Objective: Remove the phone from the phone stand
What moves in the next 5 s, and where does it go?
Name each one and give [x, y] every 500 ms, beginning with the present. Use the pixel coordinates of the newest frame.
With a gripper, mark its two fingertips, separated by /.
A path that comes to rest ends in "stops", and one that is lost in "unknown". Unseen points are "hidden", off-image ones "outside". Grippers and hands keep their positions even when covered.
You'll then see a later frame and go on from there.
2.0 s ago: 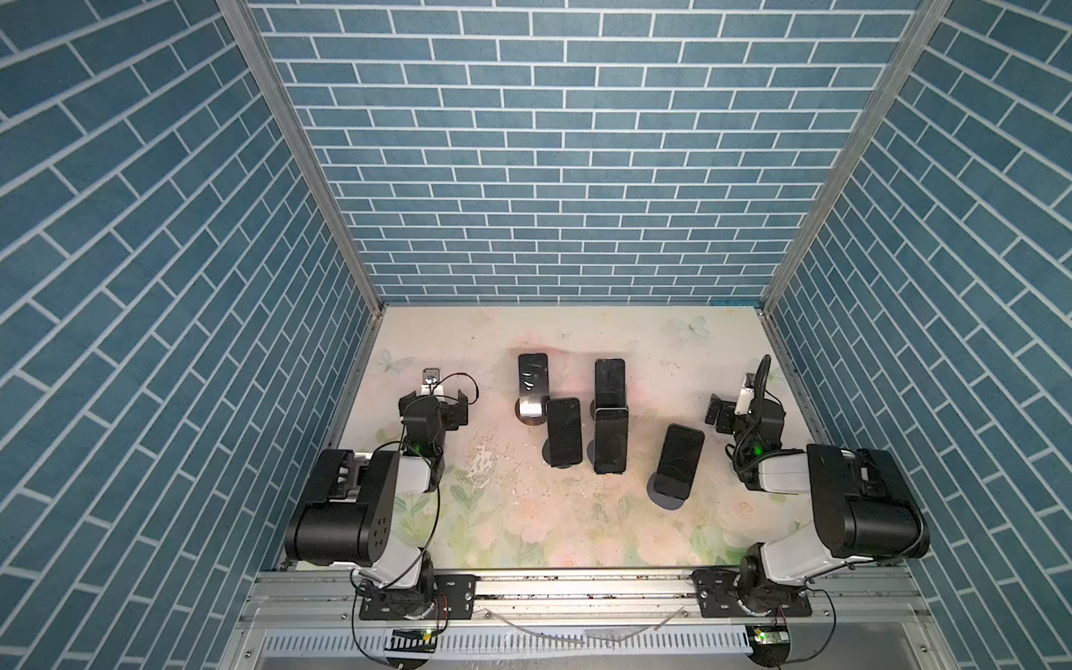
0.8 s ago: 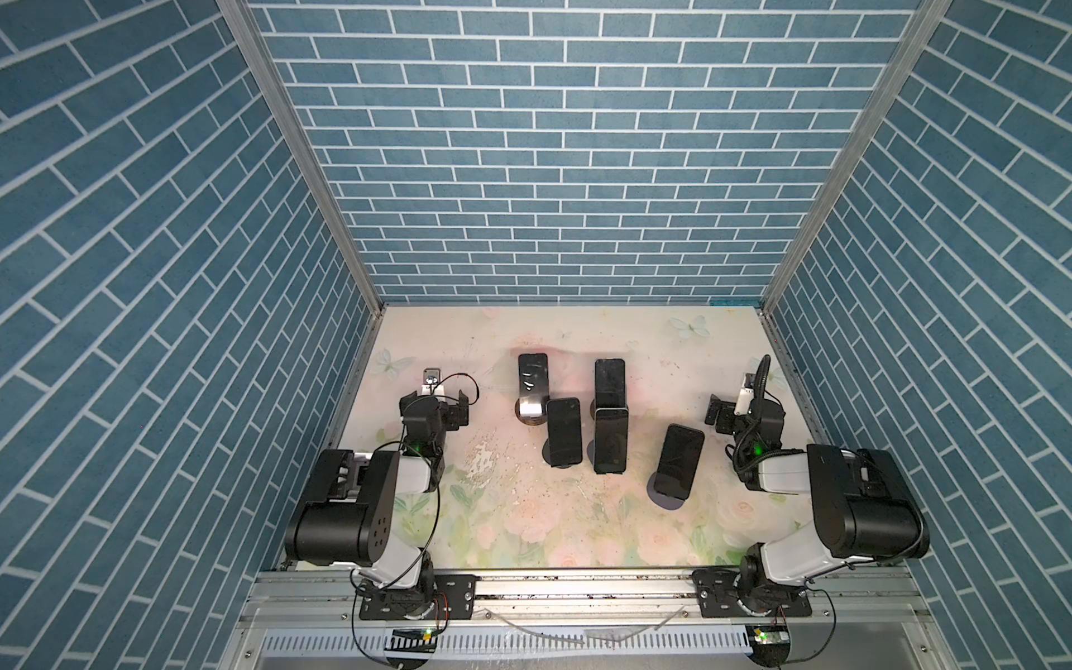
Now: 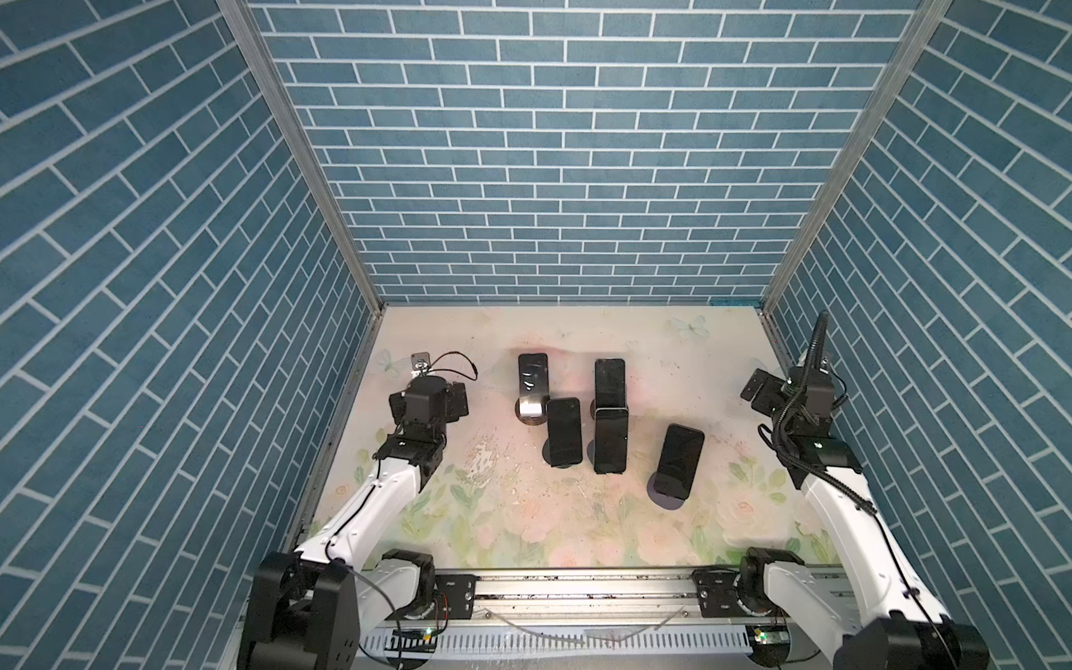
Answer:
black smartphone: [678, 461] [678, 461] [678, 461] [678, 461] [678, 461] [678, 461] [676, 460] [666, 443] [662, 403] [667, 400] [671, 417]
robot's left gripper: [408, 392]/[454, 385] [444, 409]/[491, 407] [466, 418]/[512, 417] [481, 412]/[526, 412] [480, 410]/[525, 411] [479, 408]/[524, 408] [479, 410]/[524, 410] stops
robot's right gripper: [757, 374]/[803, 395] [741, 400]/[788, 423] [722, 411]/[770, 432] [682, 417]/[728, 431] [661, 421]/[707, 431] [663, 433]/[702, 441] [662, 434]/[697, 442] [652, 417]/[687, 422] [653, 377]/[687, 383] [658, 374]/[690, 380] [657, 394]/[687, 396]

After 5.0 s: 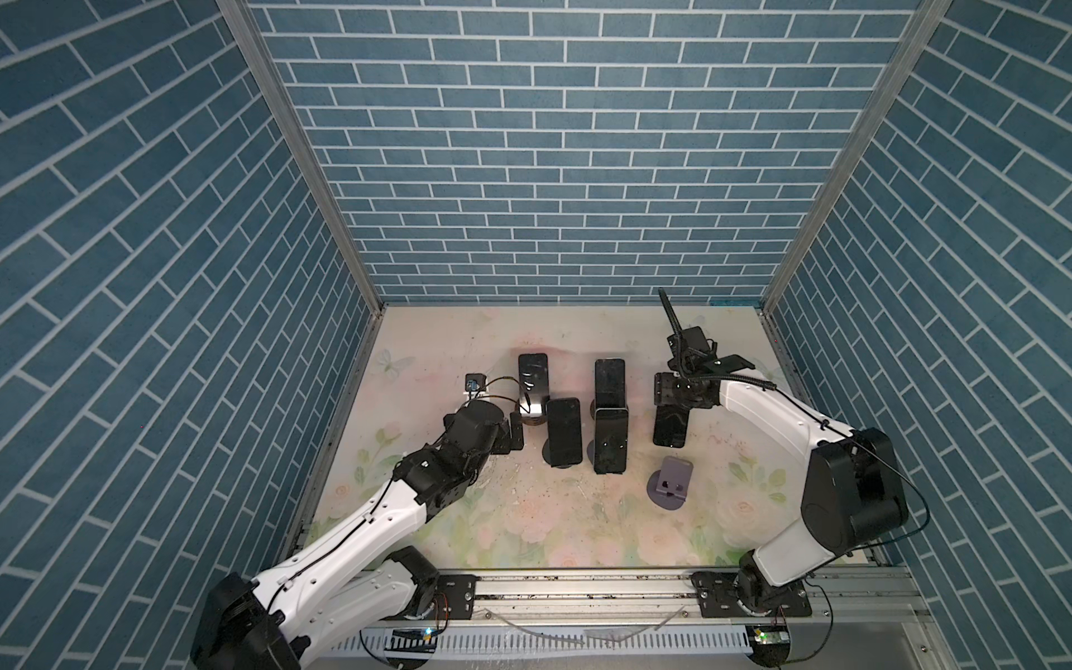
robot's right gripper: [658, 393]/[688, 395] [645, 393]/[672, 395] [641, 391]/[667, 392] [641, 393]/[667, 394] [641, 392]/[667, 394] [640, 392]/[667, 394] [640, 391]/[668, 393] [651, 380]/[681, 383] [660, 396]/[701, 399] [657, 437]/[702, 443] [653, 459]/[694, 464]

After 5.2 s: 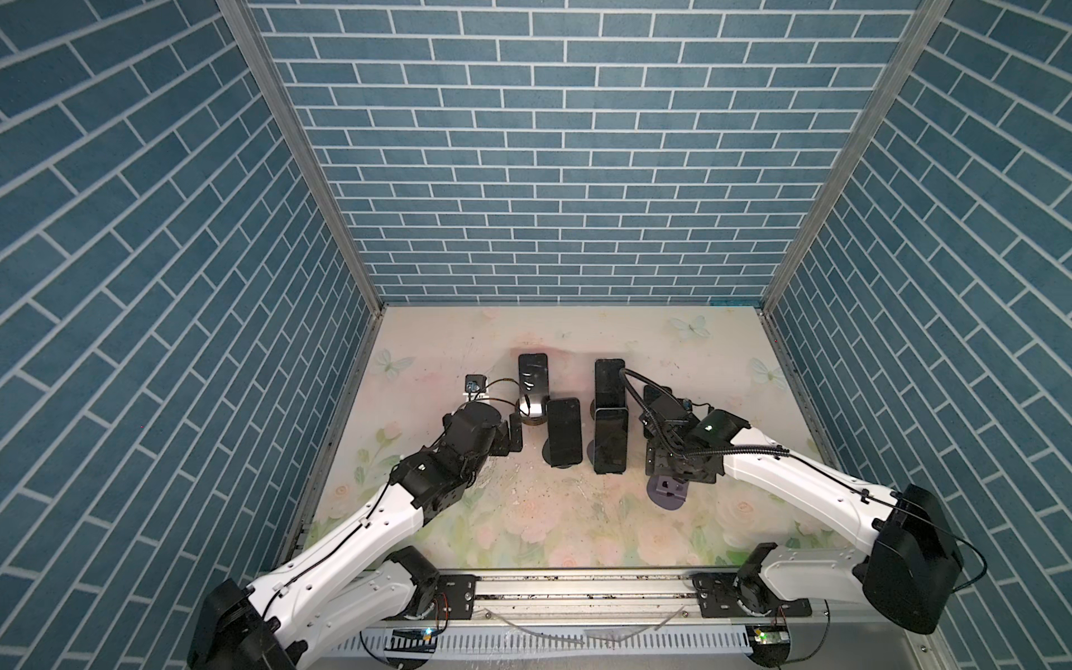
purple-grey phone stand: [670, 482] [666, 481] [673, 478] [708, 460] [712, 416] [707, 386] [705, 385] [705, 385] [705, 385] [705, 385] hidden
robot's left gripper: [472, 414]/[518, 415] [472, 416]/[518, 417] [472, 415]/[518, 418] [472, 415]/[518, 418] [468, 416]/[514, 418] [461, 422]/[508, 422] [460, 423]/[507, 423] [460, 423]/[507, 423] [457, 427]/[504, 425] [468, 423]/[513, 421] [505, 423]/[549, 429]
robot's right gripper: [653, 463]/[692, 469] [655, 466]/[684, 470] [662, 463]/[689, 467] [703, 441]/[730, 450] [708, 391]/[733, 400] [703, 369]/[726, 376] [697, 368]/[725, 377] [700, 356]/[739, 367] [703, 381]/[743, 396] [677, 394]/[717, 406] [666, 398]/[704, 409]

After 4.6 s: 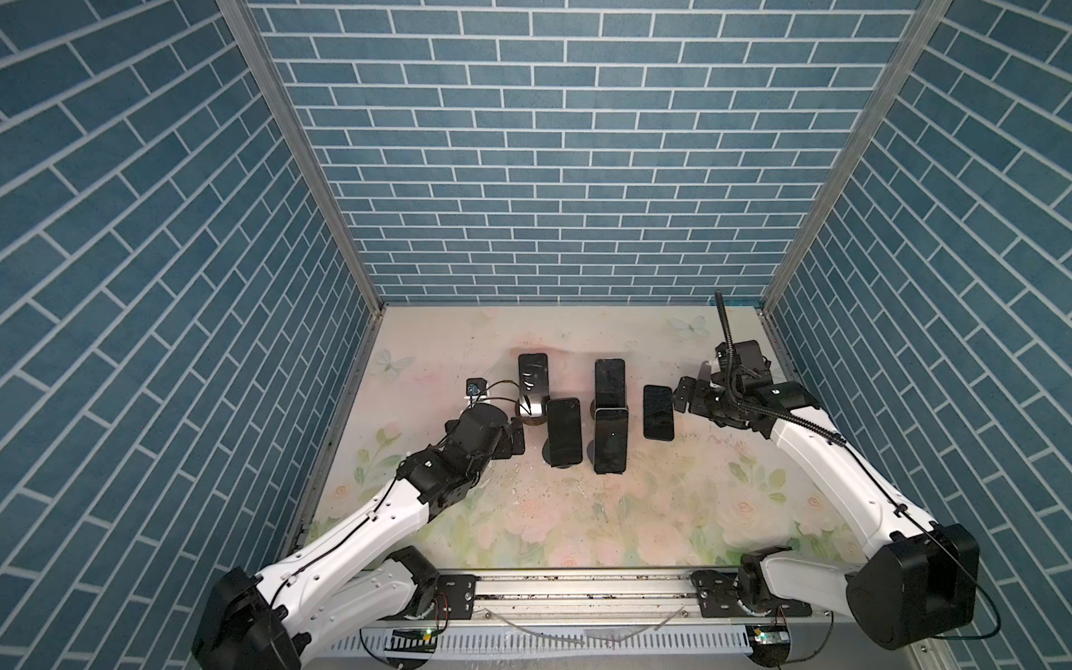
black smartphone: [610, 441] [610, 441] [610, 441] [610, 441] [610, 441] [610, 441] [611, 441] [623, 424] [650, 450] [672, 483] [669, 489]
robot's left gripper: [474, 423]/[519, 421] [511, 422]/[556, 428] [523, 422]/[568, 431] [510, 421]/[556, 429] [502, 426]/[547, 433] stops
robot's right gripper: [673, 396]/[713, 408] [664, 401]/[703, 412] [631, 421]/[671, 424] [602, 437]/[643, 433] [592, 441]/[634, 436] [592, 442]/[631, 439] [594, 443]/[625, 442] [601, 425]/[633, 425] [655, 431]/[688, 436] [653, 480]/[686, 483] [650, 488]/[682, 491]

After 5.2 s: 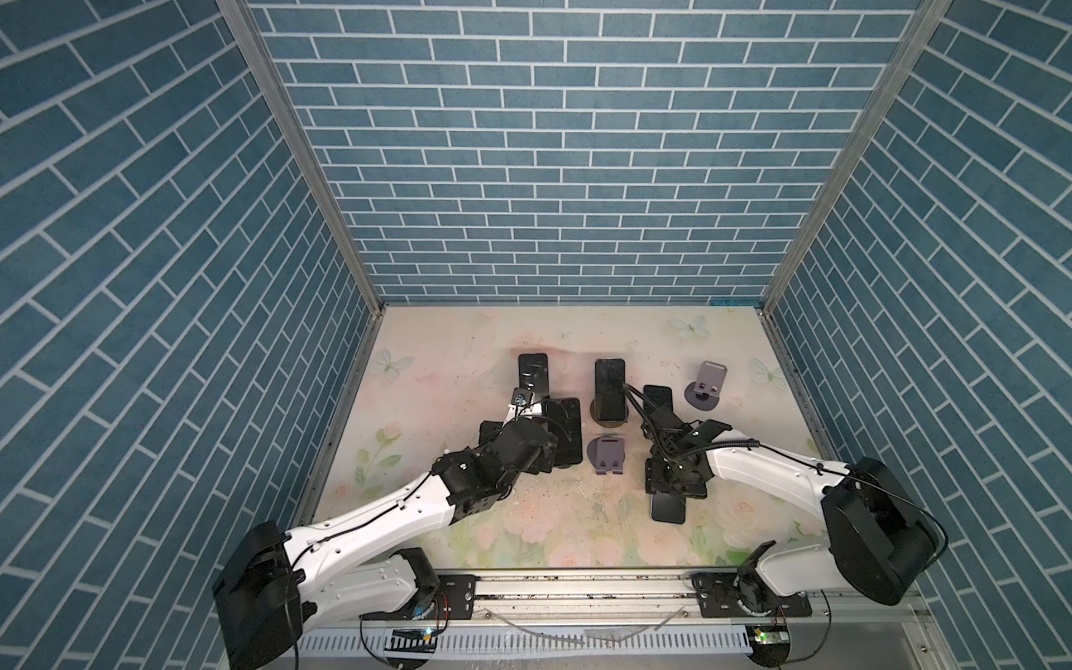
robot's right gripper: [650, 488]/[682, 491] [649, 487]/[681, 490] [647, 484]/[679, 488] [647, 477]/[679, 482] [644, 473]/[676, 476] [650, 481]/[685, 484] [646, 476]/[681, 480] [633, 451]/[674, 455] [603, 440]/[644, 442] [591, 443]/[629, 443] [597, 445]/[622, 446]

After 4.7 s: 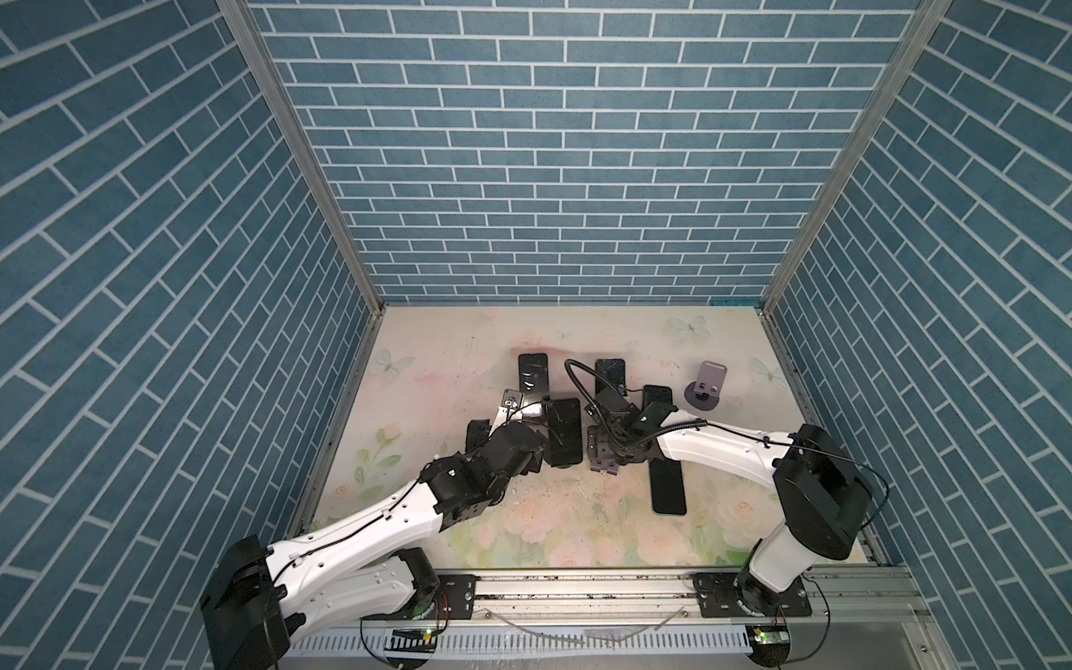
purple-grey phone stand: [605, 452] [635, 443] [664, 433] [693, 429] [709, 440] stops
robot's left gripper: [491, 423]/[537, 434] [492, 424]/[538, 436] [493, 426]/[538, 437] [496, 426]/[540, 438] [495, 427]/[540, 438] [499, 423]/[544, 434] [501, 421]/[546, 433] [511, 419]/[555, 431] [525, 424]/[570, 431] [541, 426]/[586, 428] [541, 431]/[585, 432]
robot's right gripper: [592, 445]/[627, 445] [597, 445]/[622, 446] [616, 425]/[642, 427] [683, 421]/[709, 427] [699, 428]/[725, 437] [695, 429]/[725, 439] [698, 423]/[734, 434] [670, 420]/[701, 430] [660, 424]/[692, 433] stops

